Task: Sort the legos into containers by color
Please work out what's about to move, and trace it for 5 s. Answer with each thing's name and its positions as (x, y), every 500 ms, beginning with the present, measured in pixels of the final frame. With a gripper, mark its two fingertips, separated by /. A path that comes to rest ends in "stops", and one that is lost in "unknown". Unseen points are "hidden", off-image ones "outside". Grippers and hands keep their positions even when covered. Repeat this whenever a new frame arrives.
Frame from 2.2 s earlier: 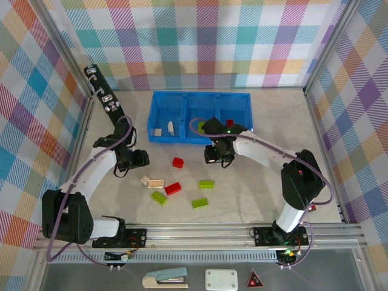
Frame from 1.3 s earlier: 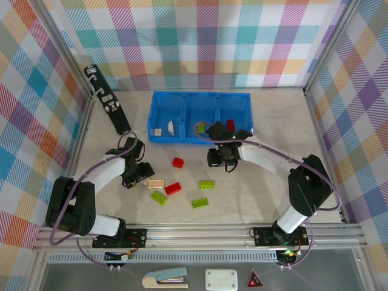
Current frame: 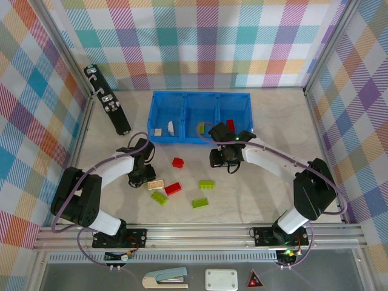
small white lego brick: (145, 180) hidden hidden hidden hidden (164, 132) stops
robot's left gripper: (143, 183)/(150, 180) (148, 168)/(154, 165) (154, 147)/(161, 145) (159, 133)/(166, 133) (158, 132)/(165, 131) (158, 132)/(166, 131) (159, 131)/(166, 130) (155, 132)/(162, 131) (143, 137)/(151, 136) (133, 147)/(141, 145) (134, 149)/(142, 148)
robot's right gripper: (215, 163)/(224, 162) (219, 164)/(229, 163) (228, 167)/(238, 166) (236, 170)/(247, 170) (240, 172)/(251, 173) (241, 173)/(252, 173) (240, 172)/(251, 173) (235, 172)/(246, 172) (228, 173)/(239, 173) (214, 179)/(228, 178) (198, 182)/(219, 183)

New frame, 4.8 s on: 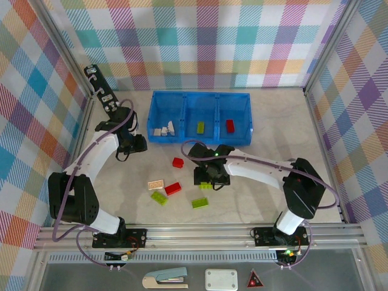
robot's right gripper: (201, 181)/(220, 181) (197, 185)/(219, 185) (198, 187)/(216, 187) (198, 186)/(215, 186) (198, 186)/(213, 186) (199, 186)/(213, 186) (199, 185)/(212, 184) (186, 168)/(200, 167) (187, 147)/(201, 147) (191, 128)/(204, 128) (193, 121)/(206, 121)

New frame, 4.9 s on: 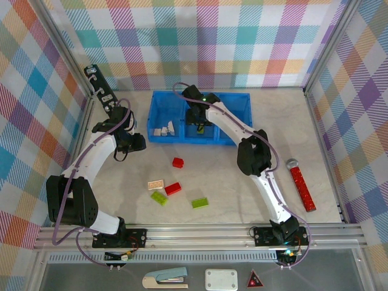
robot's right gripper: (193, 121)/(205, 121) (193, 117)/(205, 117) (193, 114)/(207, 114) (193, 114)/(207, 113) (192, 114)/(207, 113) (189, 131)/(203, 127) (187, 147)/(195, 137) (184, 161)/(187, 149) (179, 168)/(181, 155) (179, 168)/(181, 158) (176, 169)/(177, 159)

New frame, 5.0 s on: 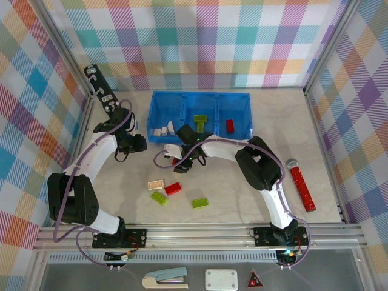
small red lego brick: (178, 162) (178, 162) (179, 162) (186, 161) hidden (221, 155) (229, 132) hidden hidden hidden hidden
robot's right gripper: (176, 169)/(177, 160) (176, 169)/(177, 161) (176, 168)/(178, 162) (183, 166)/(186, 160) (198, 163)/(203, 160) (214, 158)/(220, 155) (225, 135)/(232, 134) (227, 121)/(234, 119) (226, 115)/(232, 115) stops

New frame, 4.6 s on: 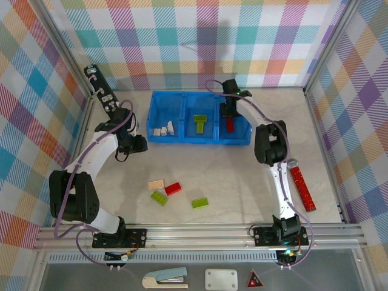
long white lego brick: (156, 184) (156, 184) (156, 184) (156, 184) (156, 184) (156, 184) (156, 184) (156, 184) (165, 168) (166, 138) (162, 118)
robot's left gripper: (135, 150)/(143, 148) (135, 150)/(143, 148) (138, 151)/(146, 149) (147, 156)/(157, 155) (144, 174)/(163, 171) (146, 184)/(164, 181) (149, 186)/(164, 183) (150, 185)/(163, 183) (158, 167)/(170, 166) (158, 138)/(171, 136) (156, 117)/(168, 114)
robot's right gripper: (226, 114)/(234, 113) (225, 114)/(233, 113) (229, 115)/(237, 115) (231, 131)/(240, 131) (234, 143)/(243, 143) (234, 148)/(244, 148) (235, 148)/(245, 149) (235, 148)/(245, 148) (239, 152)/(249, 153) (245, 156)/(256, 157) (248, 157)/(259, 158)

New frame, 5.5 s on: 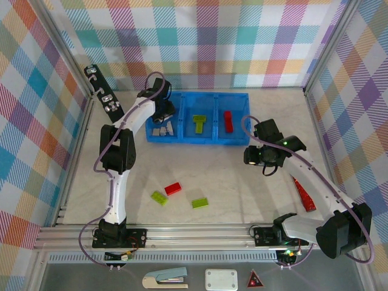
robot's left gripper: (159, 118)/(169, 112) (157, 118)/(169, 110) (159, 117)/(171, 110) (154, 123)/(169, 120) (141, 130)/(156, 128) (135, 134)/(150, 132) (128, 130)/(142, 126) stops
robot's right gripper: (248, 158)/(259, 159) (248, 160)/(259, 161) (247, 160)/(258, 161) (237, 162)/(247, 162) (215, 177)/(223, 171) (197, 189)/(198, 176) (180, 190)/(177, 177) (181, 194)/(176, 182) (179, 194)/(176, 185) (179, 192)/(177, 186) (184, 189)/(183, 183)

